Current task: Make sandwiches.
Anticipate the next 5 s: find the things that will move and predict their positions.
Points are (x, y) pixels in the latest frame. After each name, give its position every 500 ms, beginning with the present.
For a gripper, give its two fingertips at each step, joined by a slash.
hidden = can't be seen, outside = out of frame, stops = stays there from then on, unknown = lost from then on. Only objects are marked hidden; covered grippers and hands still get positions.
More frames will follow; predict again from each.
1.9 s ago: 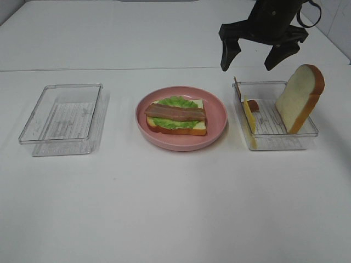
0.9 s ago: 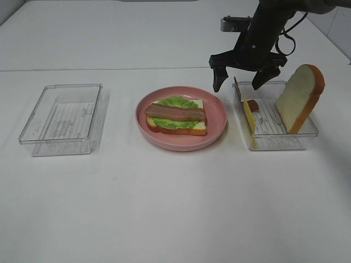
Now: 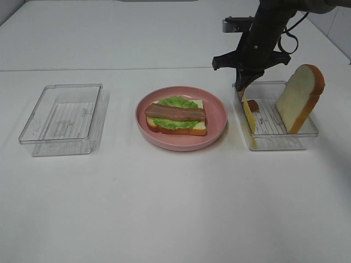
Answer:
bacon strip: (245, 99) (248, 90) (242, 58) (185, 77) (150, 103) (159, 107) (163, 108) (167, 110) (171, 111) stops
black gripper: (239, 91)/(240, 91) (245, 79)/(247, 79) (242, 45)/(244, 45) (188, 62)/(190, 62) (154, 90)/(157, 90) (168, 98)/(172, 94) (168, 98)/(182, 85) (167, 99)/(191, 76) (168, 98)/(200, 68) (198, 65)/(239, 41) (230, 52)/(278, 37)

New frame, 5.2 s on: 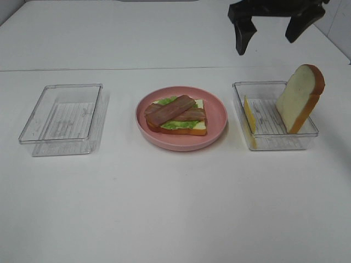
yellow cheese slice: (250, 115) (250, 115) (250, 115) (250, 115) (251, 109) (242, 90) (201, 88) (160, 98) (165, 112) (173, 113) (179, 113)
black gripper: (241, 55)/(290, 42) (236, 110)/(281, 98) (237, 121)/(270, 112) (248, 118)/(254, 116) (249, 110)/(253, 108) (244, 85)/(247, 82) (202, 82)/(205, 80) (163, 94)/(166, 91) (171, 110)/(176, 106) (170, 109)/(194, 99) (181, 99)/(219, 83)

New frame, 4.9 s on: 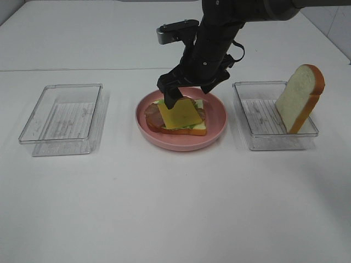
white bread slice: (300, 99) (300, 99) (300, 99) (300, 99) (300, 99) (300, 99) (300, 99) (299, 100) (300, 96) (303, 78) (299, 59)
black gripper: (169, 108)/(206, 93) (212, 73)/(253, 56) (254, 38)/(301, 20) (292, 22)/(345, 9) (310, 27)/(350, 21) (291, 64)/(338, 62) (290, 78)/(327, 76) (291, 90)/(316, 87) (293, 94)/(309, 90) (296, 75)/(313, 72) (291, 55)/(309, 52)

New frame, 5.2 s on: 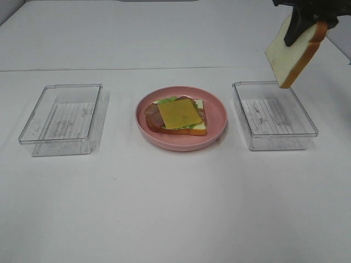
white bread slice: (296, 50) (236, 56) (193, 66) (175, 84) (175, 89) (175, 95) (177, 101) (184, 109) stops
black gripper: (288, 46)/(305, 43) (229, 50)/(247, 49) (187, 60)/(204, 60) (169, 76)/(187, 78) (167, 81)/(192, 84) (164, 86)/(196, 90) (165, 90)/(202, 95) (184, 90)/(217, 89) (215, 62)/(252, 56) (256, 30)/(302, 20) (291, 25)/(344, 14)

